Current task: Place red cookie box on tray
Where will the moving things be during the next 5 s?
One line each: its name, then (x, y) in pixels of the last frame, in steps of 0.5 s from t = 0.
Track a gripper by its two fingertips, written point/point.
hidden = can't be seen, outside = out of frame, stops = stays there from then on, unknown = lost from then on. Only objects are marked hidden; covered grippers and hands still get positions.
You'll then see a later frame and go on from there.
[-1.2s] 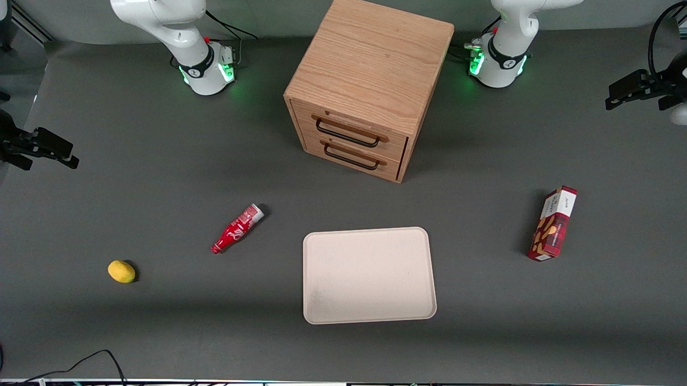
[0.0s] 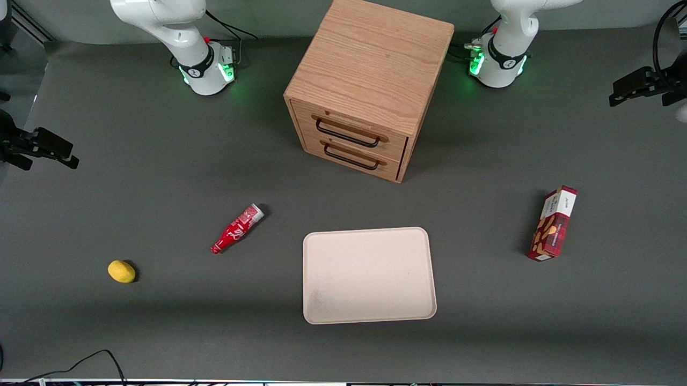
red cookie box: (553, 223) (553, 223) (553, 223) (553, 223) (553, 223) (553, 223) (553, 223) (553, 223) (552, 223) (551, 224) (577, 217)
gripper: (611, 102)/(661, 102) (611, 101)/(660, 101) (610, 102)/(659, 101) (610, 102)/(659, 101) (611, 102)/(660, 101) (636, 119)/(686, 123) (595, 193)/(631, 206) (559, 211)/(589, 223) (543, 216)/(570, 226) (547, 220)/(556, 223) (555, 223)/(562, 226)

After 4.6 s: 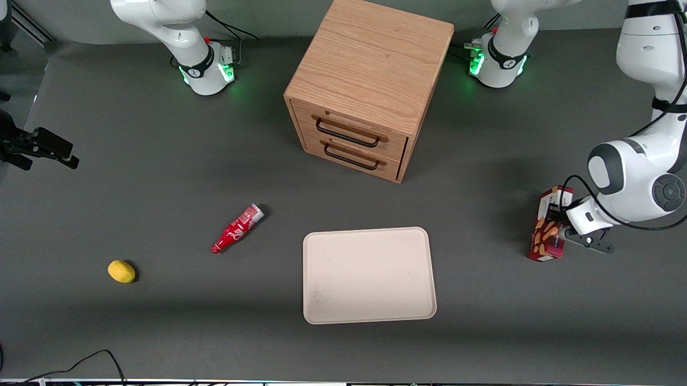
red cookie box: (551, 224) (580, 216) (600, 208) (546, 201) (482, 240) (449, 259) (425, 261) stops
gripper: (547, 220)/(556, 223) (558, 223)/(566, 226) (603, 203)/(613, 205) (537, 197)/(547, 196) (469, 238)/(478, 237) (439, 258)/(447, 257) (417, 258)/(425, 257) (417, 261)/(425, 260) (417, 261)/(427, 261) (414, 267)/(444, 265) (466, 249)/(503, 242)

